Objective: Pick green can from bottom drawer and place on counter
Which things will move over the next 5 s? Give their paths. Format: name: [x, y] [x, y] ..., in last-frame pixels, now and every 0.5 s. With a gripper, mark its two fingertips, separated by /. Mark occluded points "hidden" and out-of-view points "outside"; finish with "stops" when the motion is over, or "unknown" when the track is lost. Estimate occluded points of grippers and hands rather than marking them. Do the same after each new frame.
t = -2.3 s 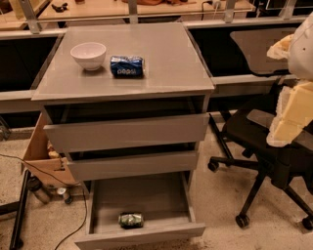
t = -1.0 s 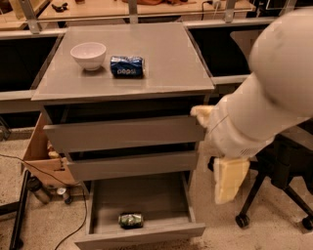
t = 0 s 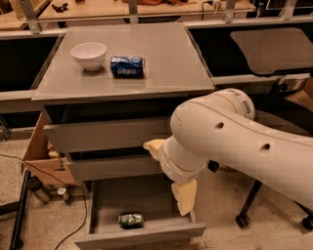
robot gripper: [144, 145]/[183, 214] [135, 155]/[174, 217] [121, 168]/[159, 218] [111, 177]/[148, 217] [100, 184]/[135, 213] [97, 188]/[131, 213] [98, 195]/[131, 215] [102, 200]/[132, 220] [106, 205]/[133, 224] [115, 212]/[133, 227] [124, 216]/[132, 227]

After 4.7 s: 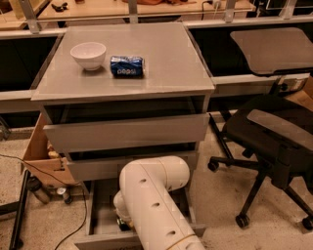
green can: [129, 221] [130, 218] [132, 210] [137, 207] [143, 203] [147, 182] [151, 150] [159, 119] [161, 87] [151, 70] [139, 62]
robot gripper: [121, 216]/[132, 227] [125, 214]/[132, 224] [128, 206]/[134, 217] [133, 203]/[140, 216] [138, 200]/[146, 215] [142, 179]/[151, 195] [147, 147]/[155, 165] [154, 117]/[162, 136] [156, 87]/[163, 104] [147, 70]/[153, 87] [136, 62]/[140, 78]

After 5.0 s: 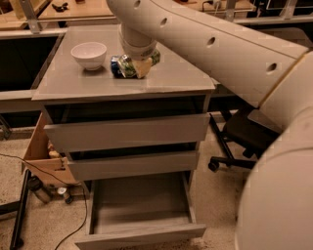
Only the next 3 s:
green can: [139, 62] [137, 66] stops
blue Pepsi can: [127, 66] [127, 65] [128, 62] [128, 59] stops
robot gripper: [136, 62]/[140, 78] [134, 65]/[137, 79] [134, 68]/[137, 83] [135, 68]/[139, 82] [129, 56]/[142, 85] [123, 43]/[146, 89] [122, 37]/[148, 90]

